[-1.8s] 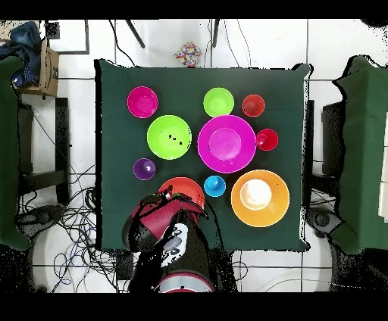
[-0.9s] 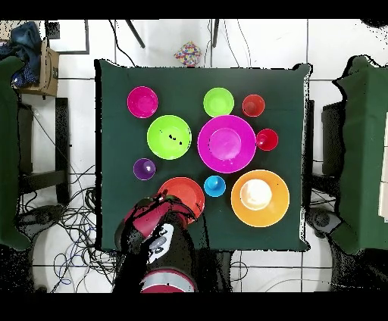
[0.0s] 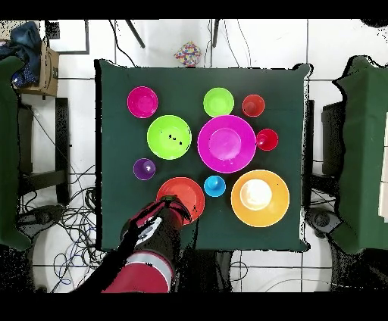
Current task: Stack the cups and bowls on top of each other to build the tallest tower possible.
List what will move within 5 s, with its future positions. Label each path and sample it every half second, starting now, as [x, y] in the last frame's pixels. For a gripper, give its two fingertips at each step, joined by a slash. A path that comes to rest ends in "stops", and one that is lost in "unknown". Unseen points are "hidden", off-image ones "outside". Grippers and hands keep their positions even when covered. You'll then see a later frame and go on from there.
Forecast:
red bowl: [181, 200] [181, 200] [181, 200] [181, 200] [181, 200] [181, 201] [182, 201] [183, 201] [185, 201] [191, 198] [192, 196]
blue cup: [215, 186] [215, 186] [215, 186] [215, 186] [215, 186] [215, 186] [215, 186] [215, 186] [216, 186] [222, 184] [224, 184]
gripper: [163, 201]/[172, 196] [167, 201]/[176, 197] [165, 190]/[175, 186] [161, 183]/[171, 180] [158, 184]/[168, 180] [154, 191]/[164, 187] [157, 194]/[166, 190] [161, 194]/[170, 190] [164, 195]/[173, 191] [170, 193]/[172, 192] [170, 190]/[173, 189]

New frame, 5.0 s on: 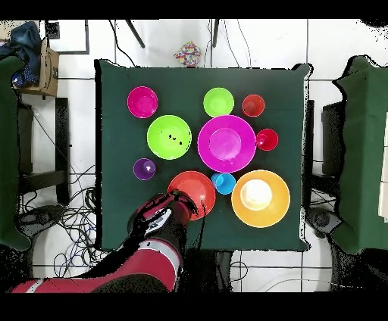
red bowl: [192, 196] [191, 190] [189, 186] [184, 186] [181, 189] [178, 186] [178, 184] [179, 184] [176, 182] [178, 180] [178, 176]
gripper: [170, 190]/[173, 190] [170, 186]/[171, 185] [168, 185]/[168, 185] [162, 188]/[162, 188] [158, 191]/[158, 191] [155, 188]/[155, 188] [154, 184]/[154, 184] [156, 185]/[156, 185] [153, 181]/[153, 181] [155, 178]/[155, 178] [155, 174]/[155, 174]

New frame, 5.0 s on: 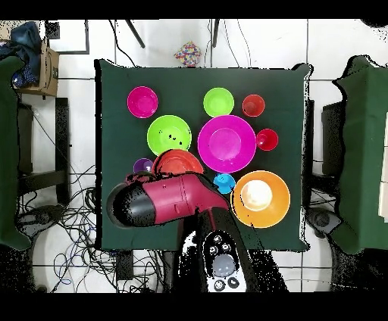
red bowl: [178, 176] [178, 173] [174, 172] [169, 173] [168, 180] [174, 186] [179, 187] [182, 188] [185, 194] [186, 198] [188, 199]
gripper: [155, 171]/[155, 171] [155, 169]/[155, 169] [149, 171]/[149, 171] [145, 176]/[145, 176] [148, 185]/[148, 185] [154, 189]/[154, 189] [158, 189]/[158, 189] [162, 191]/[162, 191] [165, 199]/[165, 199] [167, 203]/[167, 203] [170, 203]/[170, 203]

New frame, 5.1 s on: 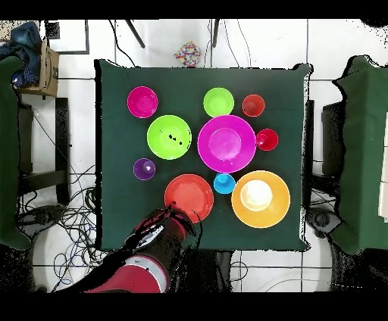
gripper: [171, 203]/[171, 203] [173, 202]/[173, 202] [173, 201]/[175, 200] [168, 200]/[178, 196] [165, 193]/[176, 191] [166, 193]/[178, 192] [160, 187]/[173, 185] [175, 177]/[188, 175] [168, 176]/[181, 174] [156, 178]/[169, 176] [158, 178]/[171, 176]

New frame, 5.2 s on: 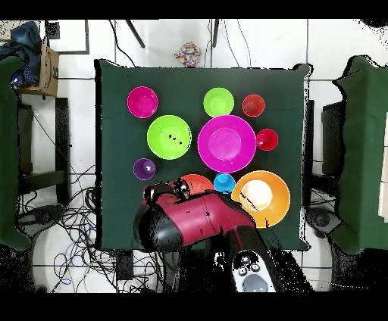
gripper: [165, 180]/[178, 177] [187, 187]/[200, 185] [203, 197]/[216, 195] [213, 206]/[225, 203] [213, 214]/[224, 209] [206, 219]/[216, 212] [205, 216]/[213, 209] [214, 213]/[224, 207] [218, 212]/[227, 206] [218, 210]/[227, 205] [218, 200]/[229, 196]

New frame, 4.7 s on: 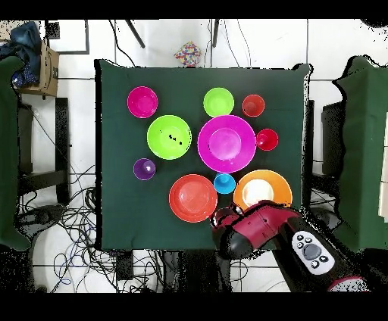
gripper: [218, 209]/[227, 204] [218, 199]/[229, 195] [225, 192]/[236, 190] [220, 188]/[232, 185] [217, 188]/[229, 185] [212, 186]/[223, 182] [209, 181]/[220, 177] [209, 181]/[220, 176] [207, 184]/[217, 179] [212, 183]/[213, 183] [213, 183]/[213, 183]

